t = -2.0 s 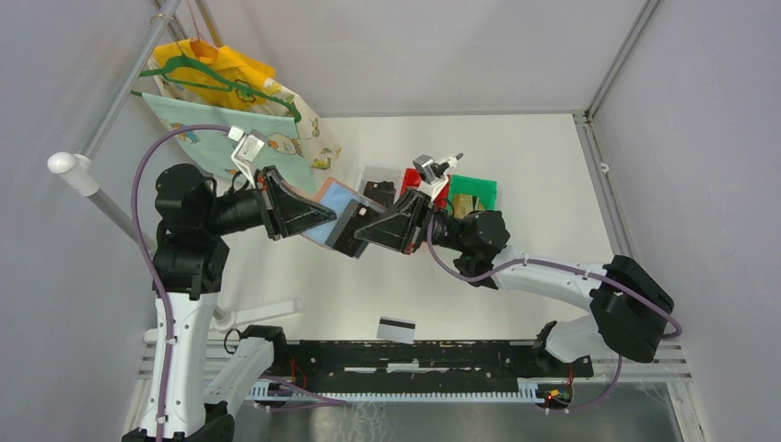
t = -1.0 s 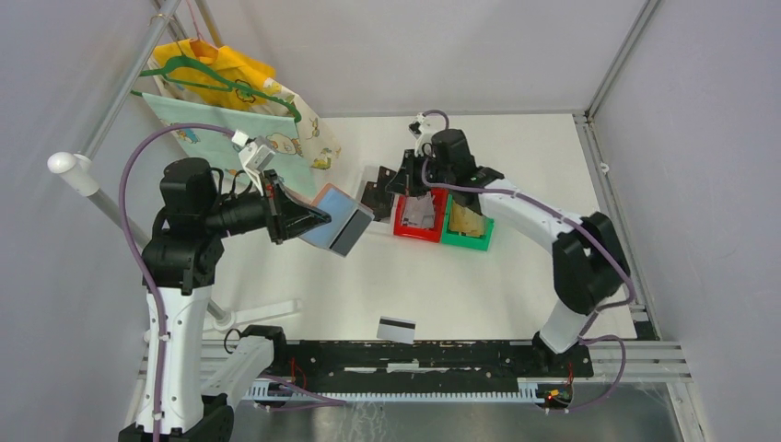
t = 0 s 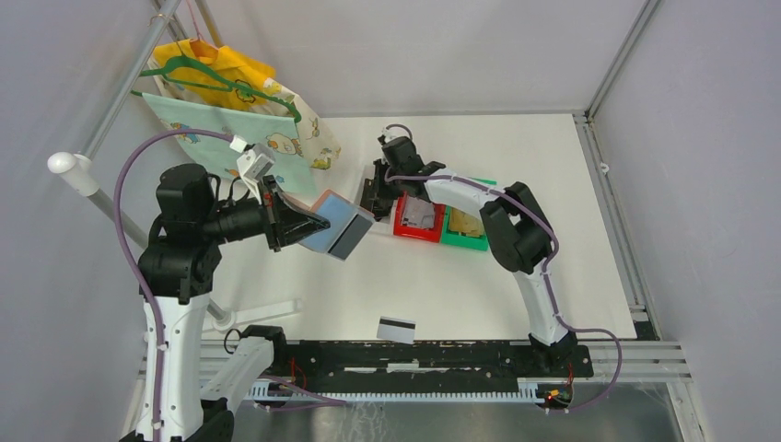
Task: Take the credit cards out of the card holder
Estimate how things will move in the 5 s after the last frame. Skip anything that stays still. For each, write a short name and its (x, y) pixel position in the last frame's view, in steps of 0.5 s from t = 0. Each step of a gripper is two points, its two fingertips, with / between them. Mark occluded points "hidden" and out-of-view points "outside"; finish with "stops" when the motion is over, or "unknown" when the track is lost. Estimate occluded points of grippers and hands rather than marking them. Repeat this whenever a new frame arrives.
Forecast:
pink card holder with blue sleeves: (336, 225) (336, 226) (336, 227) (339, 234) (338, 241) (338, 242) (337, 237) (334, 226) (333, 224) (333, 227) (332, 230)
black credit card: (350, 237) (351, 238) (351, 239) (354, 248) (353, 255) (355, 257) (349, 259) (335, 252) (329, 249) stops
robot's left gripper: (329, 219)/(329, 219) (329, 221)/(329, 221) (329, 222)/(329, 222) (330, 229)/(330, 229) (331, 236)/(331, 236) (330, 234)/(332, 248) (330, 234)/(334, 265) (333, 239)/(335, 257) (335, 244)/(335, 248) (332, 244)/(333, 248) (330, 252)/(331, 256)
robot's right gripper: (371, 196)/(371, 196) (369, 189)/(380, 187) (376, 161)/(404, 153) (375, 206)/(377, 174) (346, 247)/(336, 208) (335, 241)/(335, 241) (342, 230)/(342, 230) (342, 215)/(342, 215) (341, 218)/(340, 213) (337, 223)/(339, 201) (340, 221)/(342, 200)

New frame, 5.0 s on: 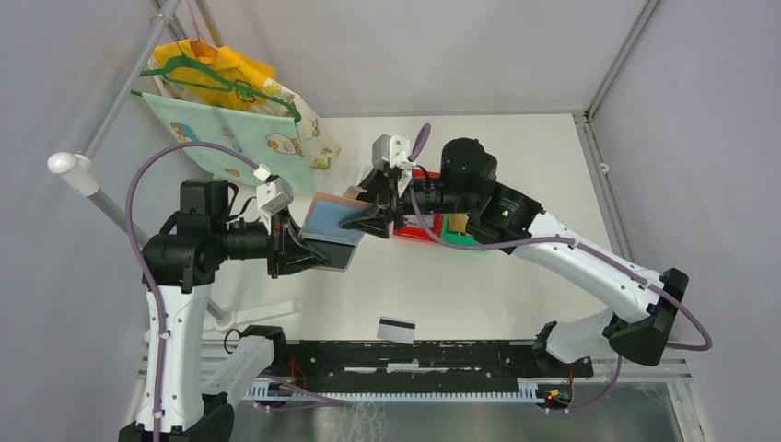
pink card holder with blue sleeves: (332, 231) (327, 230) (332, 224) (342, 216) (343, 217) (343, 228) (343, 231) (345, 236) (345, 235) (343, 229) (341, 224)
black credit card: (325, 254) (319, 251) (320, 239) (325, 226) (326, 226) (325, 232) (325, 235) (327, 239) (327, 237) (327, 231) (327, 225)
robot's left gripper: (329, 252)/(330, 256) (326, 249)/(330, 261) (330, 232)/(334, 254) (334, 231)/(336, 241) (334, 233)/(335, 239) (332, 240)/(333, 246) (331, 236)/(334, 252) (332, 236)/(334, 247) (334, 237)/(335, 243) (334, 236)/(335, 242) (329, 222)/(332, 225)
robot's right gripper: (340, 221)/(342, 200) (333, 215)/(333, 215) (354, 218)/(354, 218) (364, 209)/(364, 209) (367, 218)/(367, 208) (355, 220)/(354, 208) (350, 221)/(350, 220) (355, 226)/(355, 226) (359, 230)/(359, 230) (367, 237)/(364, 216) (385, 199)/(386, 183)

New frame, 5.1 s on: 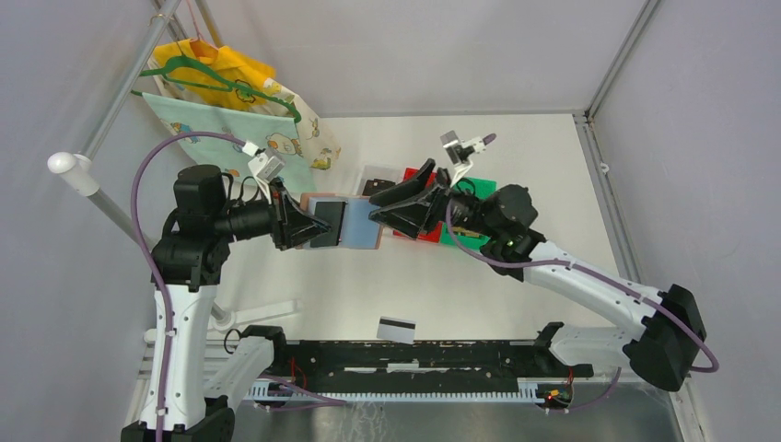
robot's left gripper: (329, 221)/(332, 225) (333, 226)/(334, 231) (333, 228)/(334, 233) (332, 230)/(334, 234) (330, 228)/(332, 233) (334, 233)/(335, 238) (334, 236)/(335, 241) (333, 234)/(334, 239) (330, 228)/(333, 236) (334, 235)/(335, 244) (335, 234)/(335, 238)
robot's right gripper: (370, 214)/(370, 199) (353, 238)/(352, 227) (344, 240)/(342, 230) (341, 237)/(340, 230) (336, 230)/(336, 229) (335, 233)/(335, 233) (340, 236)/(340, 234) (334, 233)/(334, 229) (329, 222)/(329, 222) (339, 225)/(339, 225) (345, 226)/(345, 226)

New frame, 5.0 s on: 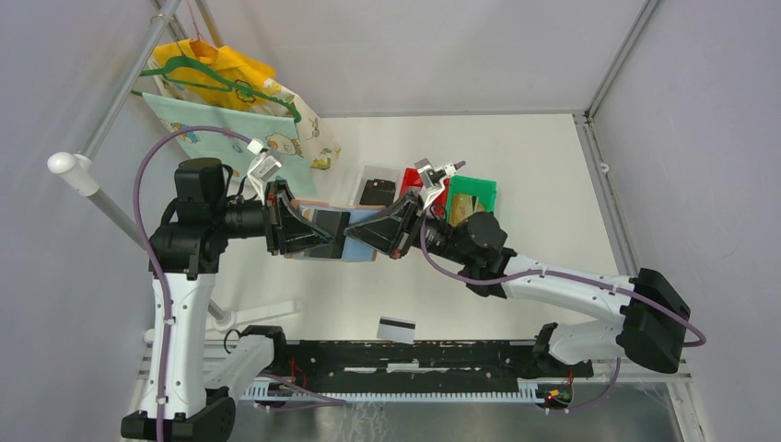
black credit card: (327, 234) (328, 234) (342, 233) (390, 204) (390, 176) (377, 185) (375, 191) stops
robot's right gripper: (345, 226)/(345, 226) (342, 230)/(342, 225) (352, 228)/(352, 228) (402, 202)/(402, 202) (403, 172)/(403, 172) (376, 174)/(376, 174) (376, 183)/(376, 183) (374, 178)/(382, 179) (373, 147)/(398, 144) (391, 188)/(398, 172) (365, 247)/(360, 225)

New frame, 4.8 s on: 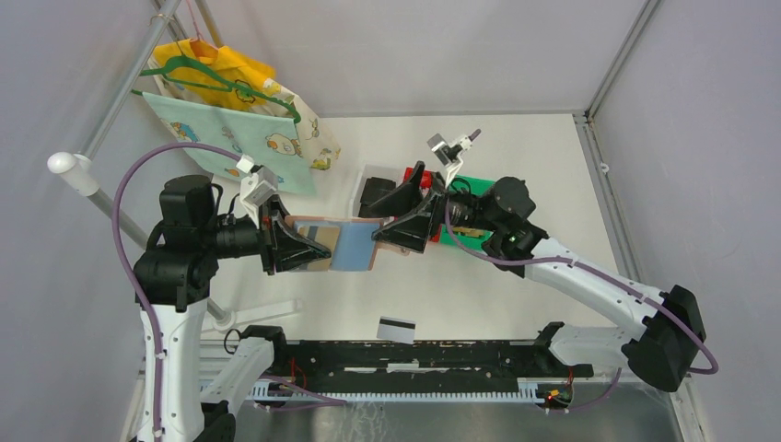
robot's right gripper: (372, 232)/(370, 208) (349, 245)/(349, 239) (350, 260)/(346, 245) (343, 258)/(342, 250) (344, 255)/(343, 248) (344, 257)/(344, 257) (345, 256)/(345, 255) (346, 250)/(346, 250) (352, 247)/(352, 246) (353, 247)/(353, 246) (352, 253)/(351, 243)

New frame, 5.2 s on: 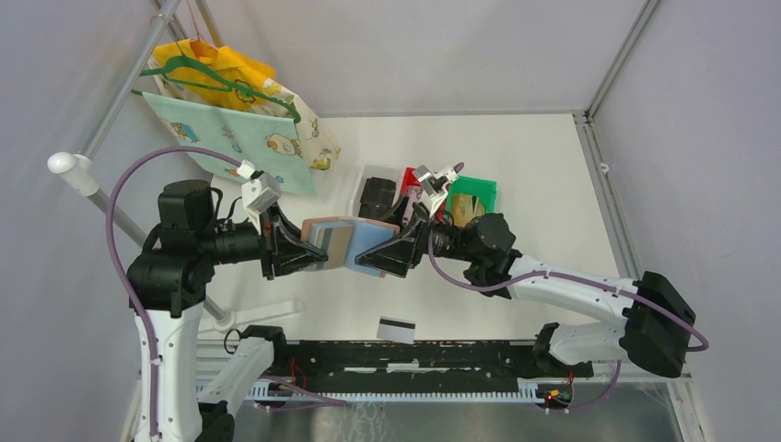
pink card holder with blue sleeves: (349, 245) (351, 232) (351, 232) (357, 231) (360, 234) (363, 236) (361, 236) (355, 237) (347, 234) stops
robot's left gripper: (326, 246)/(328, 251) (331, 233)/(332, 237) (330, 232)/(331, 240) (331, 235)/(331, 249) (331, 234)/(330, 247) (330, 233)/(329, 243) (332, 231)/(333, 240) (332, 236)/(331, 247) (331, 243)/(330, 247) (326, 230)/(328, 235) (329, 235)/(329, 239)
robot's right gripper: (355, 257)/(351, 239) (345, 263)/(341, 251) (343, 254)/(342, 251) (352, 253)/(350, 251) (353, 254)/(351, 252) (361, 259)/(359, 258) (357, 262)/(355, 260) (350, 264)/(348, 262) (342, 265)/(337, 259) (364, 268)/(353, 243) (361, 257)/(357, 245)

